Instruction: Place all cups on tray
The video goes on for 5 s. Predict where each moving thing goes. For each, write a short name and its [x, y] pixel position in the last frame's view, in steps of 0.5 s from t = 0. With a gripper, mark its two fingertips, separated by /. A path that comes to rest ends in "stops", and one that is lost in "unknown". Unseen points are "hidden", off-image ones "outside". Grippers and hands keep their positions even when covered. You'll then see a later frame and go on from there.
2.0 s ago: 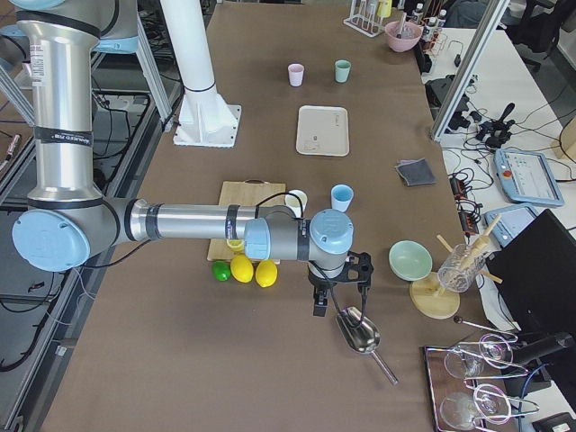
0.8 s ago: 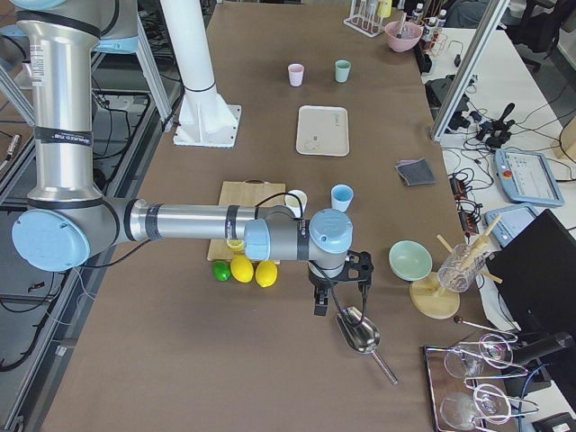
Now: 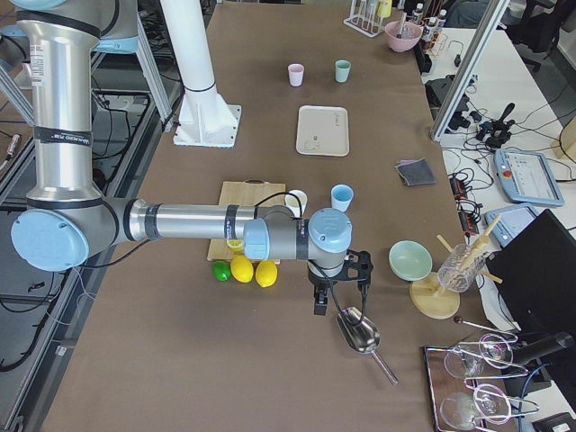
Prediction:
robot's left gripper: outside outside outside outside outside/[341, 2] outside/[341, 5] outside/[341, 6] [341, 0]/[341, 7] [336, 12]/[336, 18] [328, 28]/[327, 34] [320, 38]/[319, 44]
robot's right gripper: [321, 275]/[319, 307] [322, 275]/[320, 307] [327, 267]/[326, 299] [336, 241]/[337, 271] [341, 206]/[341, 233] [329, 187]/[330, 213] [310, 193]/[310, 217] [303, 196]/[302, 218] [297, 198]/[297, 220] [295, 199]/[295, 220] [295, 203]/[295, 215]

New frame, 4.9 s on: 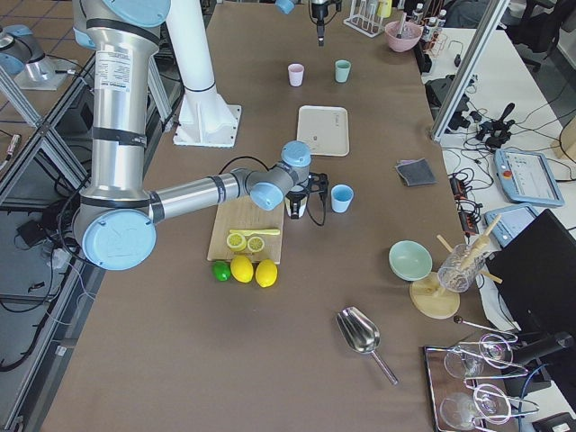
cream cup: [296, 203] [305, 183] [313, 163] [319, 147] [322, 134] [321, 131] [319, 130] stops
pink cup: [296, 75] [296, 75] [296, 75] [296, 75] [296, 75] [302, 74] [310, 73] [315, 74] [317, 76] [319, 79] [319, 89]
robot's left gripper: [320, 37]/[320, 43] [318, 41]/[317, 47] [312, 49]/[310, 56] [303, 56]/[302, 63] [297, 61]/[295, 67] [297, 68]/[297, 68] [310, 67]/[310, 67] [316, 67]/[316, 68] [317, 68]/[317, 69] [319, 74]/[319, 75] [319, 90]/[319, 91]
robot's right gripper: [295, 203]/[295, 217] [296, 200]/[296, 200] [311, 173]/[311, 173] [323, 149]/[322, 150] [324, 136]/[324, 137] [322, 138]/[322, 138] [316, 137]/[316, 137] [319, 133]/[319, 134] [317, 135]/[317, 136] [323, 123]/[322, 134] [341, 117]/[339, 135]

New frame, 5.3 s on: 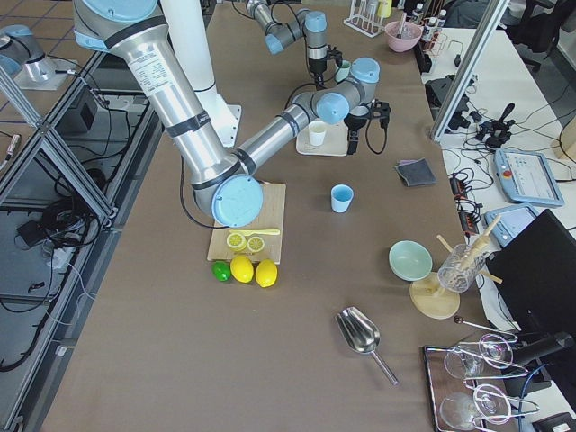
blue cup: [341, 198] [341, 198] [341, 198] [341, 198] [341, 198] [342, 194] [343, 191] [346, 178] [353, 157] [358, 142] [358, 131]
pink cup: [320, 96] [317, 104] [315, 109] [315, 109] [315, 109] [315, 109] [315, 109] [315, 109] [315, 109] hidden hidden
robot's left gripper: [318, 95]/[319, 96] [313, 100]/[313, 101] [314, 94]/[315, 100] [324, 82]/[325, 90] [330, 75]/[331, 83] [332, 73]/[333, 81] [346, 54]/[346, 62] [358, 36]/[356, 45] [355, 46]/[353, 53] [347, 54]/[345, 61] [342, 62]/[341, 65]
robot's right gripper: [350, 135]/[350, 154] [359, 163]/[360, 184] [364, 176]/[364, 197] [362, 189]/[363, 209] [349, 188]/[351, 209] [343, 196]/[345, 214] [344, 200]/[345, 202] [349, 185]/[349, 186] [356, 161]/[356, 162] [360, 148]/[360, 149] [363, 136]/[363, 137]

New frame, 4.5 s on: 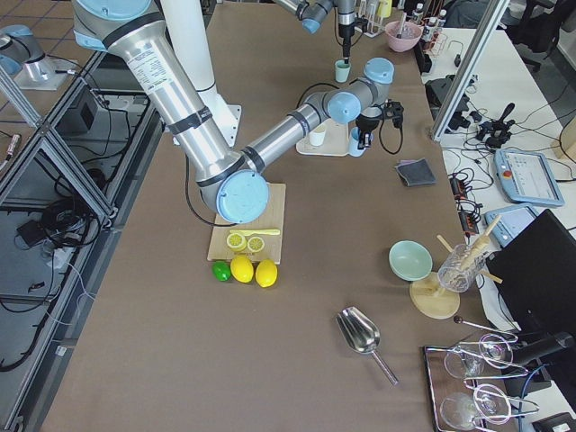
blue cup: [358, 142] [358, 132] [356, 125] [351, 127] [345, 130] [341, 132] [341, 134] [341, 135] hidden hidden hidden
green cup: [342, 71] [344, 69] [346, 68] hidden hidden hidden hidden [335, 112] stops
robot's left gripper: [347, 54]/[345, 61] [342, 62]/[341, 65] [350, 60]/[350, 61] [356, 62]/[356, 62] [347, 76]/[347, 77] [336, 92]/[337, 93] [332, 103]/[332, 103] [333, 102]/[334, 105] [343, 75]/[344, 84] [352, 44]/[351, 53] [348, 26]/[346, 35]
robot's right gripper: [360, 148]/[360, 149] [363, 136]/[363, 137] [357, 129]/[357, 129] [346, 131]/[346, 132] [343, 136]/[343, 137] [342, 135]/[342, 136] [355, 119]/[353, 134] [362, 116]/[359, 134] [369, 124]/[369, 144] [371, 162]/[374, 184] [366, 204]/[370, 227]

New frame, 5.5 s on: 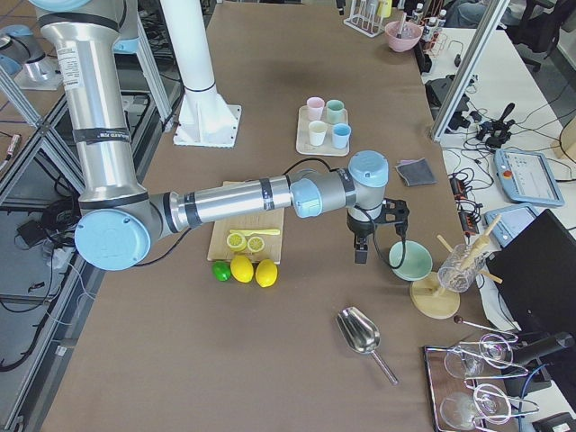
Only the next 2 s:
robot's left gripper: [343, 3]/[341, 12] outside/[331, 1] outside outside outside
robot's right gripper: [359, 234]/[359, 261] [334, 271]/[335, 302] [318, 284]/[318, 316] stops

